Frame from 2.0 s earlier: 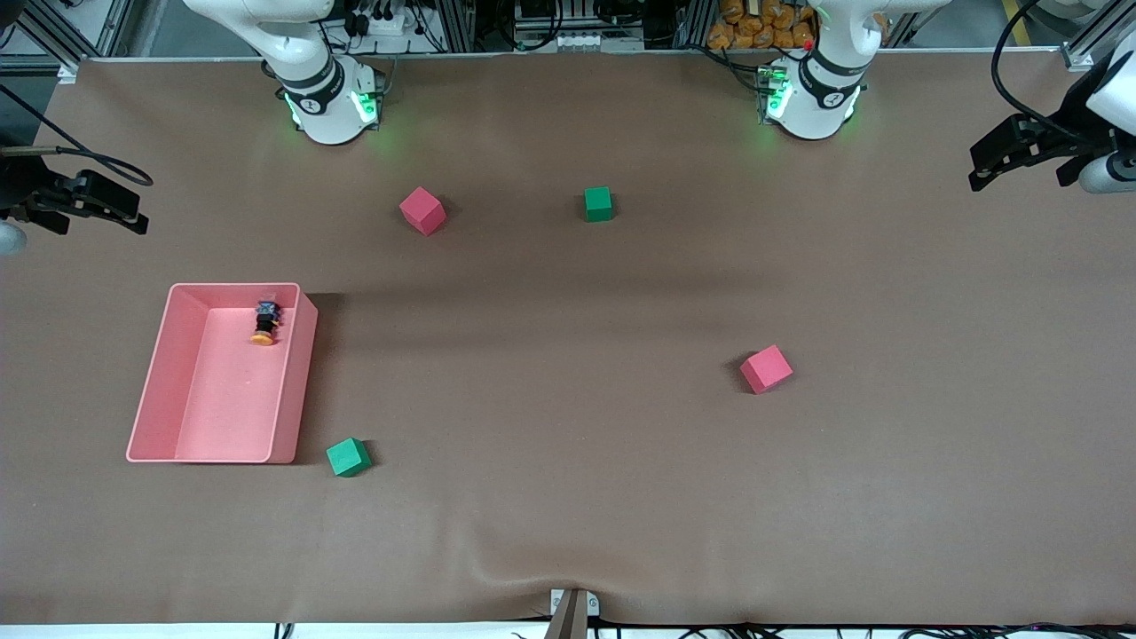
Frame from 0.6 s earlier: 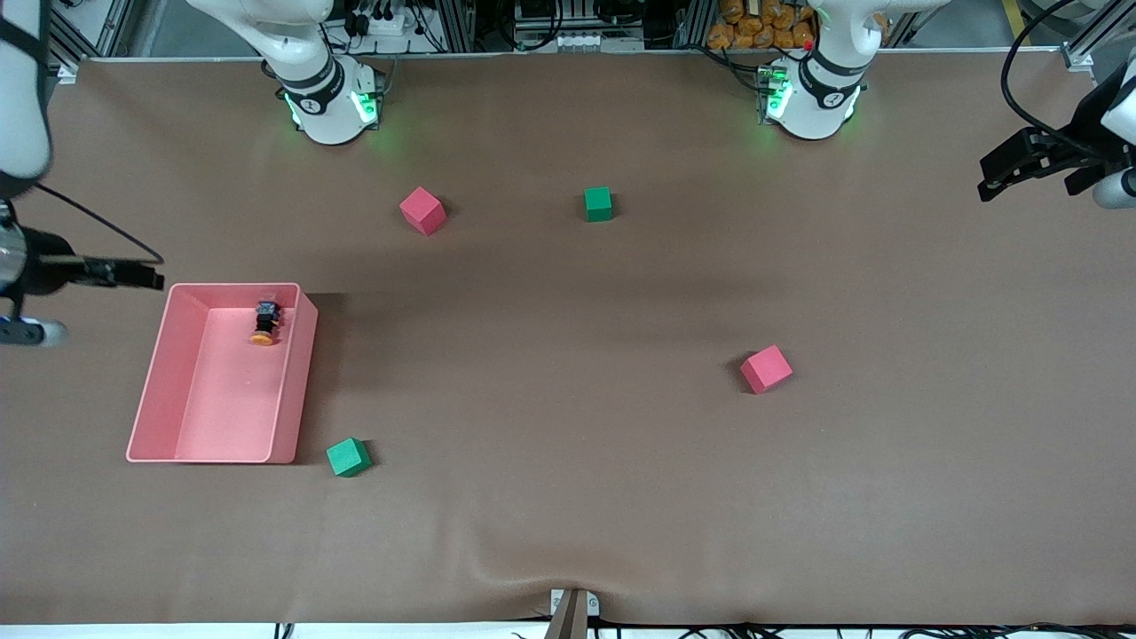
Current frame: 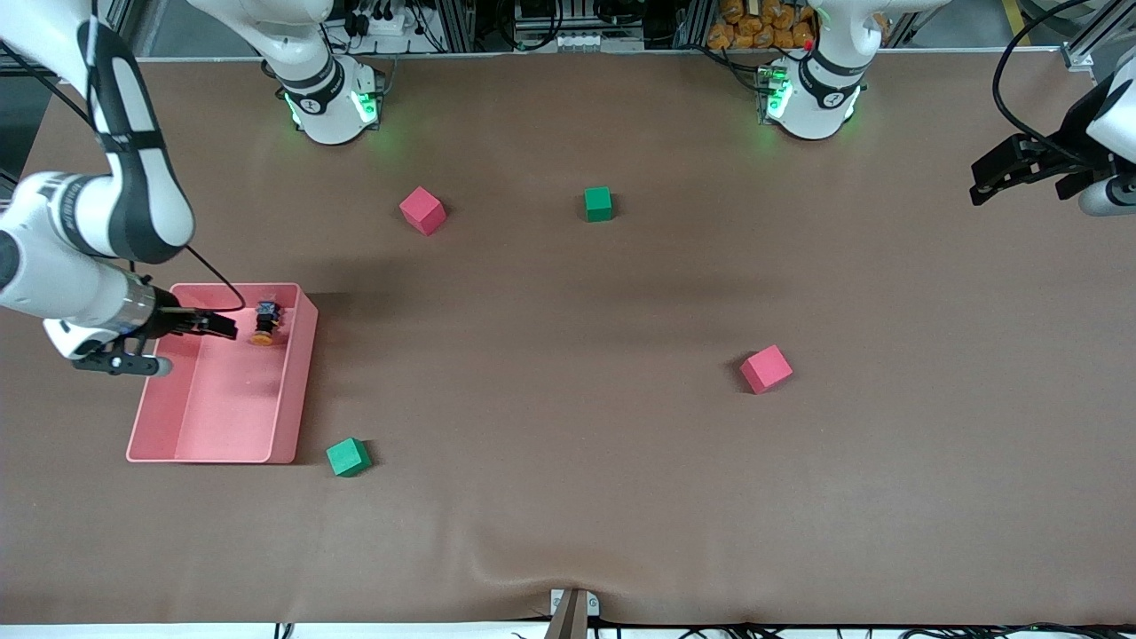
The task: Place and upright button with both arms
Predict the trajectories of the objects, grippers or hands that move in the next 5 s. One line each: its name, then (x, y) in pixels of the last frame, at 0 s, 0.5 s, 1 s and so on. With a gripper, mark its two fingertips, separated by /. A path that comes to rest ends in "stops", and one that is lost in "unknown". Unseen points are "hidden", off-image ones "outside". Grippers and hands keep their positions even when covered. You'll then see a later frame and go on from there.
black button with orange cap: (266, 321) (266, 321) (266, 321) (266, 321) (266, 321) (266, 321) (259, 321) (250, 321) (234, 316) (242, 315) (303, 325)
robot's left gripper: (977, 199)/(1056, 192) (973, 205)/(1052, 198) (971, 211)/(1049, 204) (968, 215)/(1045, 209) (967, 217)/(1044, 211) (966, 218)/(1043, 212) (966, 218)/(1043, 212) (965, 218)/(1043, 212) (963, 218)/(1040, 212) (961, 218)/(1038, 212) (949, 216)/(1026, 212)
robot's right gripper: (180, 329)/(229, 333) (210, 340)/(255, 343) (217, 339)/(262, 342) (225, 337)/(268, 340) (231, 337)/(274, 340) (236, 338)/(273, 340) (246, 341)/(263, 342) (235, 342)/(254, 343) (215, 333)/(234, 334) (216, 336)/(238, 335) (293, 349)/(316, 344)

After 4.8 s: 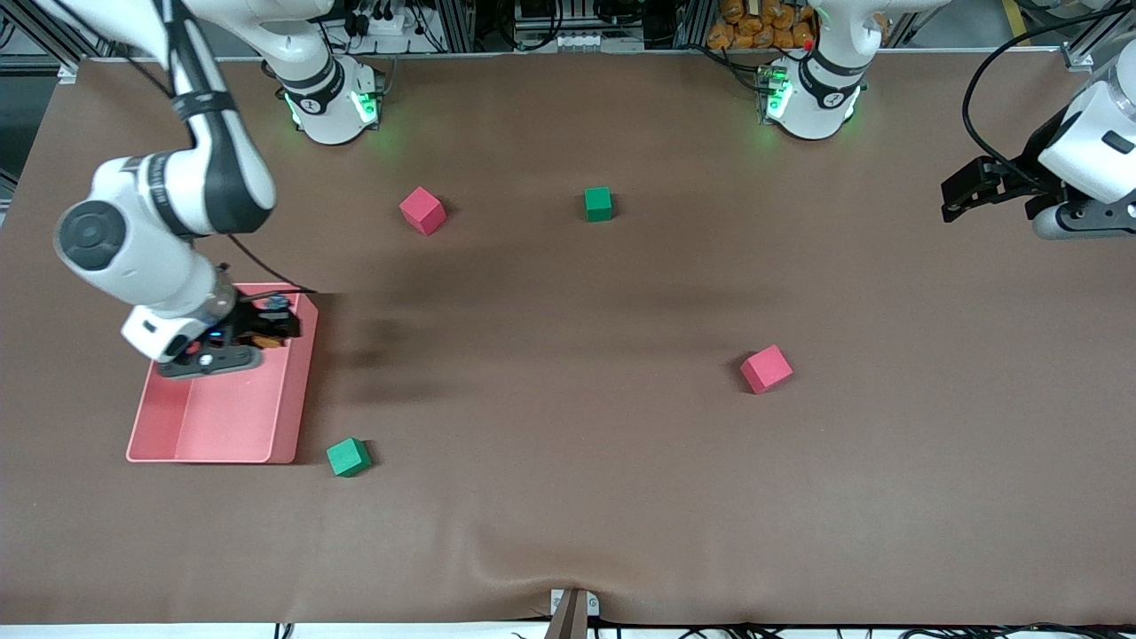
black button with orange cap: (273, 321) (361, 330) (475, 334) (553, 335) hidden hidden (589, 341) (589, 341) (589, 341) (589, 341) hidden
robot's left gripper: (948, 216)/(1025, 212) (949, 216)/(1027, 212) (948, 216)/(1026, 212) (949, 217)/(1026, 213) (950, 217)/(1027, 213) (948, 218)/(1025, 214) (902, 257)/(972, 255) (818, 286)/(883, 283) (695, 309)/(751, 303) (605, 344)/(656, 339) (565, 352)/(613, 350)
robot's right gripper: (263, 346)/(285, 342) (352, 355)/(374, 351) (468, 357)/(489, 355) (530, 358)/(550, 357) (573, 354)/(592, 352) (569, 364)/(604, 360) (530, 371)/(582, 369) (415, 384)/(473, 377) (272, 353)/(334, 343) (147, 313)/(215, 311) (81, 250)/(154, 250)

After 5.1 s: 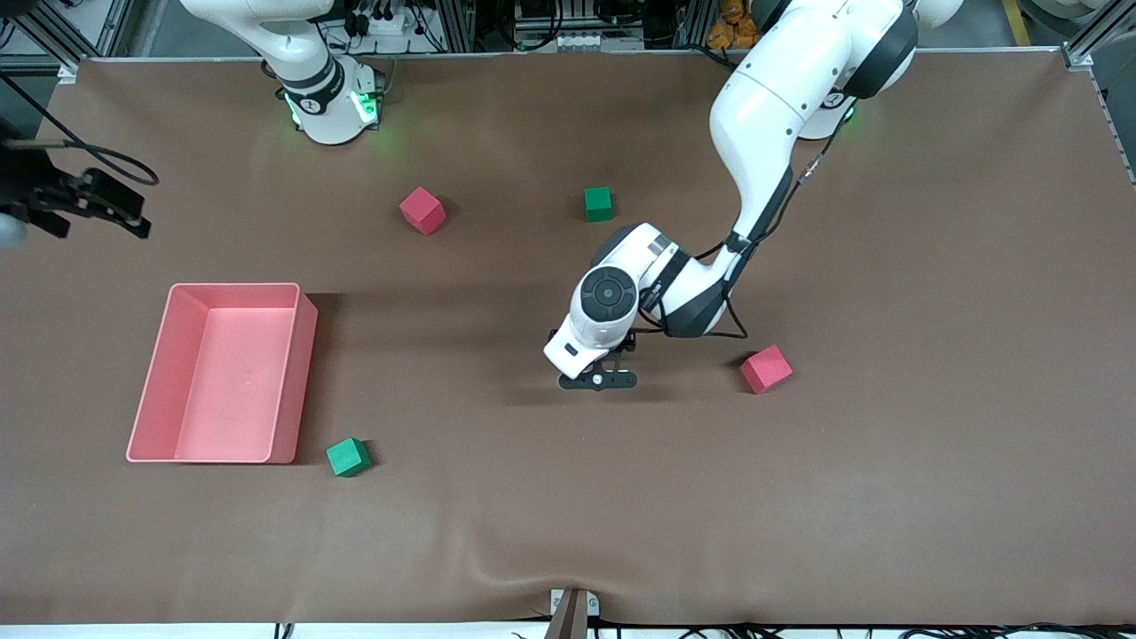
black button with orange cap: hidden hidden hidden hidden hidden (589, 362) (566, 355) (533, 344) stops
robot's left gripper: (565, 350)/(610, 349) (572, 347)/(611, 348) (579, 340)/(609, 341) (583, 340)/(601, 340) (578, 347)/(596, 345) (581, 359)/(600, 353) (562, 359)/(580, 351) (523, 348)/(540, 344) (531, 353)/(548, 350) (527, 347)/(554, 340) (515, 316)/(552, 295)
robot's right gripper: (70, 232)/(144, 232) (38, 210)/(115, 209) (53, 216)/(129, 217) (56, 222)/(130, 224) (56, 222)/(130, 224) (56, 222)/(130, 224) (57, 222)/(131, 224) (60, 226)/(134, 227) (55, 234)/(130, 234) stops

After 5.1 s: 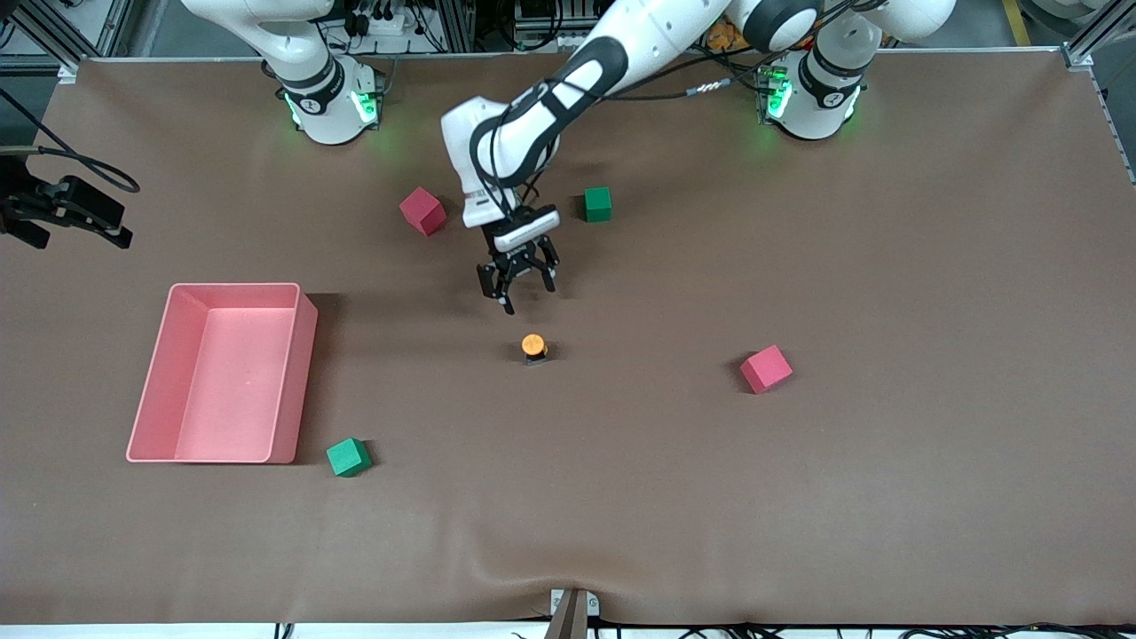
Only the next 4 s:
robot's left gripper: (512, 313)/(549, 292) (524, 301)/(565, 271) (650, 337)/(696, 295) (808, 336)/(864, 299) (912, 307)/(977, 285) (945, 290)/(1018, 280) (928, 259)/(1004, 252) (948, 228)/(1026, 218) (960, 219)/(1039, 209)
robot's right gripper: (49, 241)/(126, 241) (54, 245)/(130, 244) (83, 244)/(158, 241) stops

